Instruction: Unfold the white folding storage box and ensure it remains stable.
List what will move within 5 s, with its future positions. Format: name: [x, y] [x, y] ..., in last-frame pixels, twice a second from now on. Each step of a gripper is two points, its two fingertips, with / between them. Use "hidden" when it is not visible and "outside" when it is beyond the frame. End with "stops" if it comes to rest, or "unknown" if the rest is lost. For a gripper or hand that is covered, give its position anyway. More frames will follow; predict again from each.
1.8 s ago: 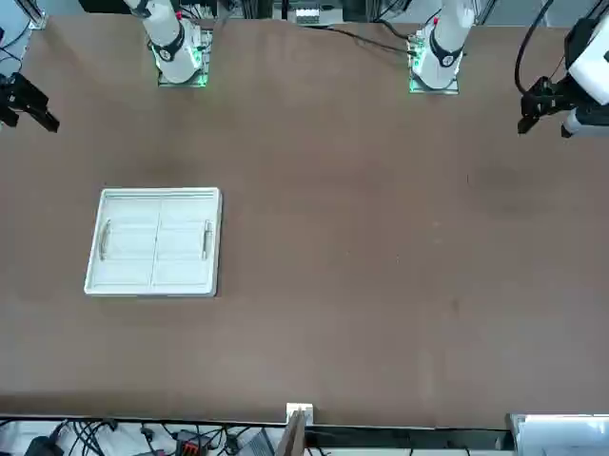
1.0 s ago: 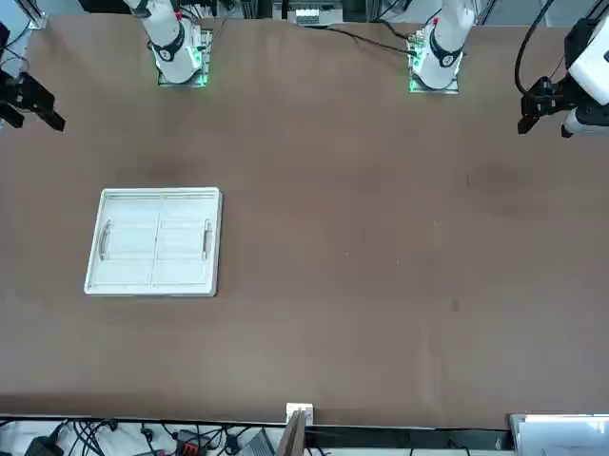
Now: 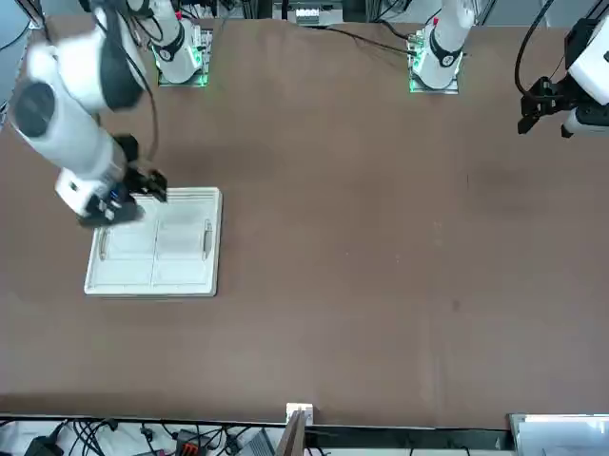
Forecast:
left gripper: [164, 200]/[133, 204] [193, 225]/[167, 227] [216, 244]/[194, 244] [217, 244]/[198, 244] [216, 243]/[200, 243] [215, 243]/[201, 243] [214, 242]/[203, 242] [211, 242]/[204, 242] stops

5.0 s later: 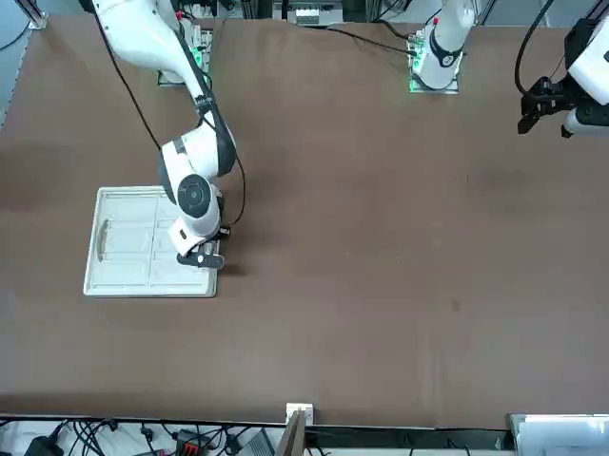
white folding storage box: [153, 241] [150, 241] [147, 239] [143, 236] [141, 235] [139, 236] [134, 241] [132, 244] [130, 245] [134, 257] [138, 268]
left gripper: [208, 239]/[203, 239] [206, 239]/[200, 239] [203, 237]/[197, 237] [200, 234]/[194, 234] [196, 233]/[191, 233] [194, 235]/[188, 234] [192, 239]/[187, 238] [192, 242]/[186, 241] [191, 245]/[184, 244] [193, 248]/[186, 246] [196, 249]/[187, 245]

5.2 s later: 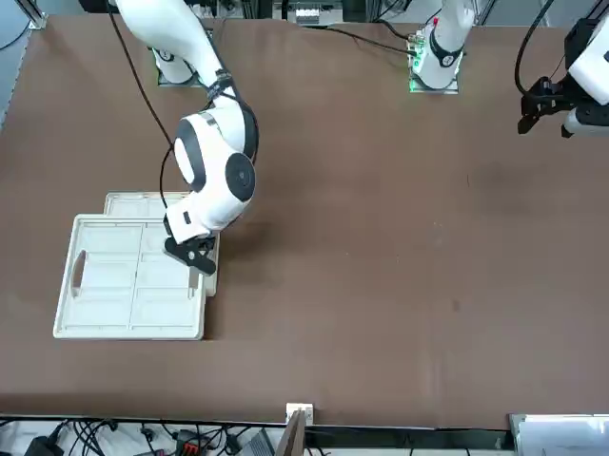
white folding storage box: [138, 268] [138, 268] [138, 268] [138, 268] [138, 268] [138, 268] [138, 268] [138, 267] [137, 265] [134, 262] [131, 256]
left gripper: [197, 249]/[185, 244] [201, 251]/[184, 244] [205, 254]/[186, 246] [209, 262]/[189, 256] [207, 273]/[188, 266] [205, 274]/[191, 269] [203, 275]/[193, 273] [201, 275]/[194, 273] [200, 272]/[193, 270] [198, 264]/[191, 263] [196, 256]/[190, 255]

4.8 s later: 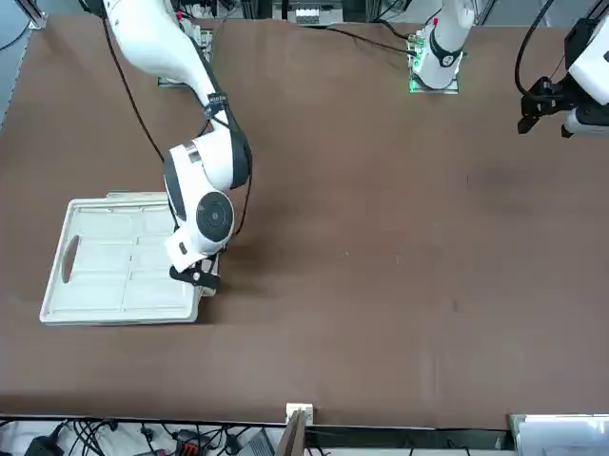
white folding storage box: [132, 259] [130, 252] [130, 246] [130, 243] [129, 242] stops
left gripper: [197, 259]/[190, 258] [196, 252]/[189, 251] [196, 246]/[189, 245] [195, 244]/[188, 243] [194, 243]/[187, 242] [194, 242]/[187, 241] [194, 242]/[187, 241] [194, 240]/[187, 239] stops

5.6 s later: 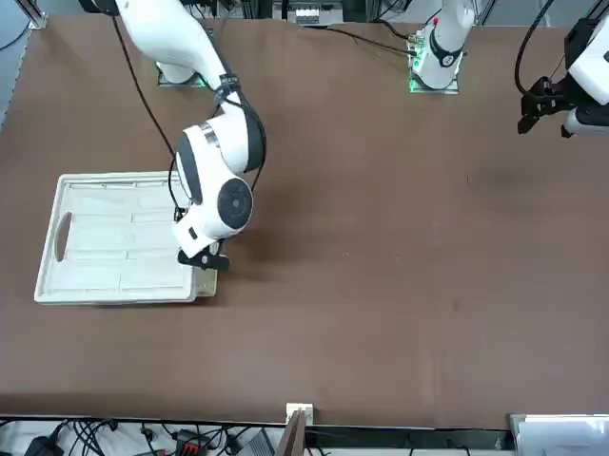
white folding storage box: [127, 238] [126, 240] [126, 242] [126, 243] [126, 242] [126, 236] [128, 231] [129, 229] [130, 227] stops
left gripper: [192, 237]/[186, 237] [192, 240]/[185, 238] [191, 242]/[184, 240] [190, 243]/[184, 241] [190, 242]/[184, 240] [190, 235]/[184, 234] [190, 228]/[184, 227] [190, 224]/[184, 223] [190, 221]/[184, 220] [191, 218]/[184, 217] [196, 215]/[184, 214]

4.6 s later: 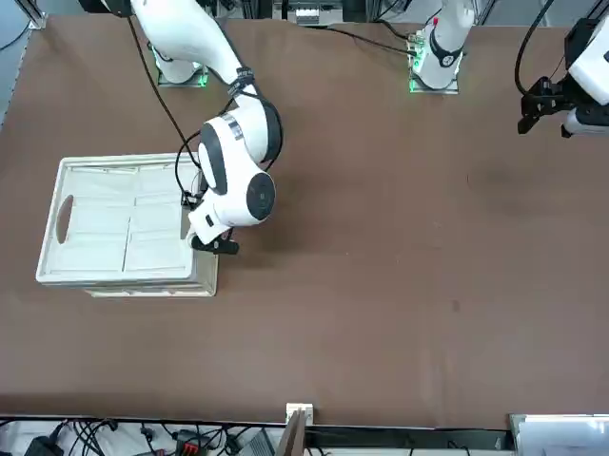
left gripper: [191, 218]/[185, 217] [197, 215]/[184, 214] [199, 211]/[179, 210] [182, 204]/[157, 203] [142, 201]/[113, 203] [110, 205]/[80, 207] [93, 203]/[65, 208] [91, 219]/[66, 221] [97, 219]/[73, 221] [100, 219]/[77, 221] [104, 218]/[84, 221]

